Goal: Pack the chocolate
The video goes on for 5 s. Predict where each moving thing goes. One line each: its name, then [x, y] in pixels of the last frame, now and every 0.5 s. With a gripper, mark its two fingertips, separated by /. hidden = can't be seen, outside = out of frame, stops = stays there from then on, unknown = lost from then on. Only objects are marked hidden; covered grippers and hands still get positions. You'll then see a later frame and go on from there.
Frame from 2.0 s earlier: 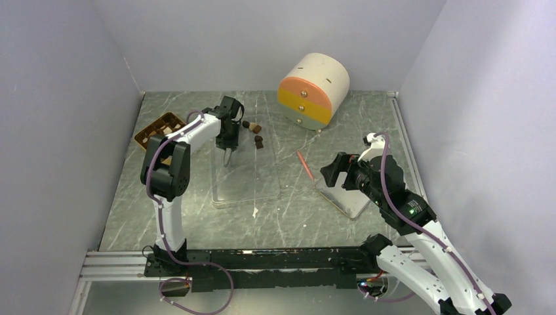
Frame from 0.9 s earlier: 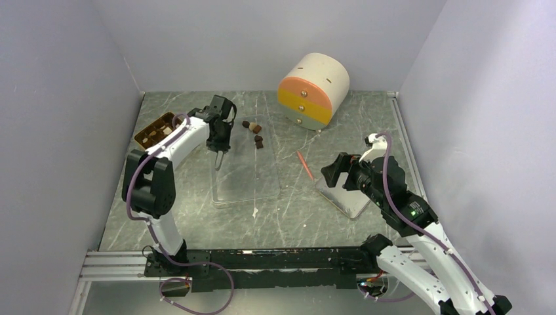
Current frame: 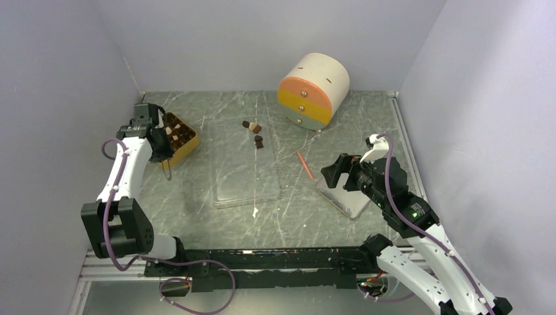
metal tongs with black tips: [163, 154] [159, 157] [159, 162] [159, 162] [159, 163] [173, 145] [207, 143] [235, 151] [245, 157] [250, 160] [250, 161]
robot's left gripper: [164, 160]/[169, 158] [156, 167]/[161, 165] [160, 171]/[165, 169] [161, 171]/[165, 169] [160, 172]/[167, 169] [161, 154]/[167, 152] [208, 147]/[214, 147] [237, 164]/[243, 166] [243, 167]/[249, 169] stops

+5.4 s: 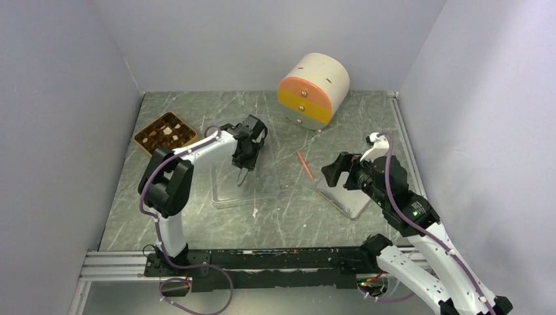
metal tongs with black tips: [249, 161] [247, 161] [246, 160] [245, 158] [244, 156] [244, 155] [245, 153] [239, 154] [230, 153] [232, 155] [234, 157]
robot's left gripper: [243, 168]/[250, 170] [242, 167]/[248, 169] [241, 166]/[246, 167] [239, 163]/[243, 164] [237, 163]/[244, 165] [238, 163]/[244, 165] [241, 159]/[246, 161] [236, 161]/[241, 162] [226, 160]/[231, 161] [229, 162]/[235, 164] [229, 164]/[236, 166]

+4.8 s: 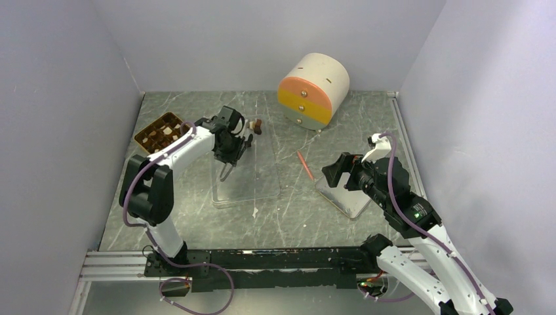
metal tongs with black tips: [234, 157] [235, 157] [235, 160] [221, 153] [201, 145] [192, 149] [183, 153] [188, 147] [193, 140] [211, 141] [233, 143]
robot's left gripper: [229, 163]/[236, 165] [230, 163]/[237, 166] [231, 166]/[237, 168] [227, 163]/[231, 164] [197, 152]/[202, 152] [181, 159]/[186, 159] [183, 160]/[188, 160] [184, 160]/[191, 159] [186, 150]/[192, 149] [212, 147]/[218, 147] [227, 151]/[233, 152]

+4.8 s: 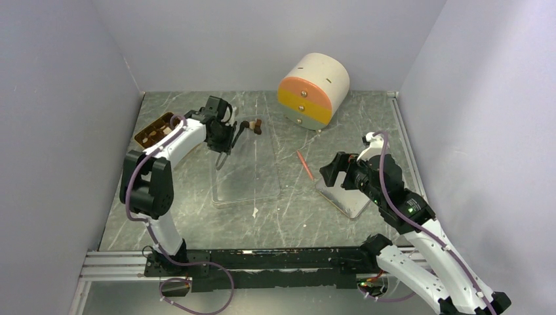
metal tongs with black tips: [229, 144] [238, 142] [241, 141] [242, 140] [242, 141] [240, 141] [232, 138] [187, 143] [183, 151] [179, 159] [178, 158]
robot's left gripper: [224, 152]/[230, 153] [236, 148]/[241, 150] [238, 147]/[243, 149] [239, 147]/[244, 148] [239, 149]/[244, 150] [238, 148]/[242, 149] [228, 146]/[233, 147] [185, 152]/[189, 151] [175, 164]/[180, 163] [176, 169]/[181, 169] [175, 165]/[182, 164]

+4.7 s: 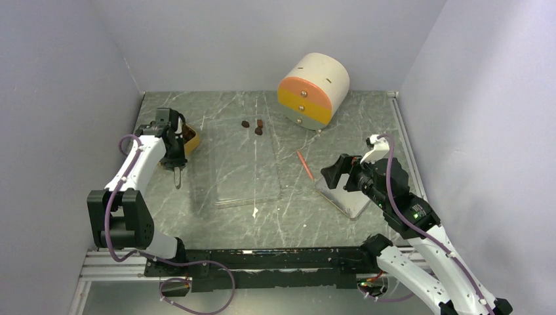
metal tongs with black tips: [178, 161] [179, 155] [196, 151] [223, 147] [243, 145] [245, 144] [246, 145] [242, 146] stops
robot's left gripper: [176, 169]/[181, 169] [175, 164]/[182, 163] [190, 149]/[196, 149] [221, 152]/[228, 154] [237, 153]/[243, 155] [240, 152]/[247, 155] [241, 153]/[246, 155] [240, 152]/[245, 154] [231, 156]/[236, 157] [233, 155]/[240, 157] [237, 149]/[244, 151]

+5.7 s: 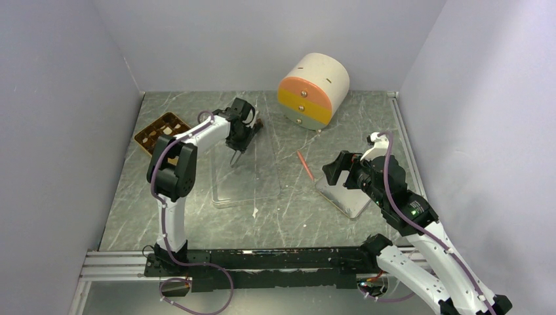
metal tongs with black tips: [244, 144] [237, 146] [239, 145] [242, 144] [242, 144] [239, 145] [236, 147] [234, 145] [233, 142] stops
robot's left gripper: [239, 150]/[244, 152] [234, 152]/[238, 154] [233, 150]/[240, 153] [236, 150]/[242, 153] [237, 151]/[242, 153] [236, 152]/[240, 154] [230, 155]/[236, 158] [229, 148]/[236, 150] stops

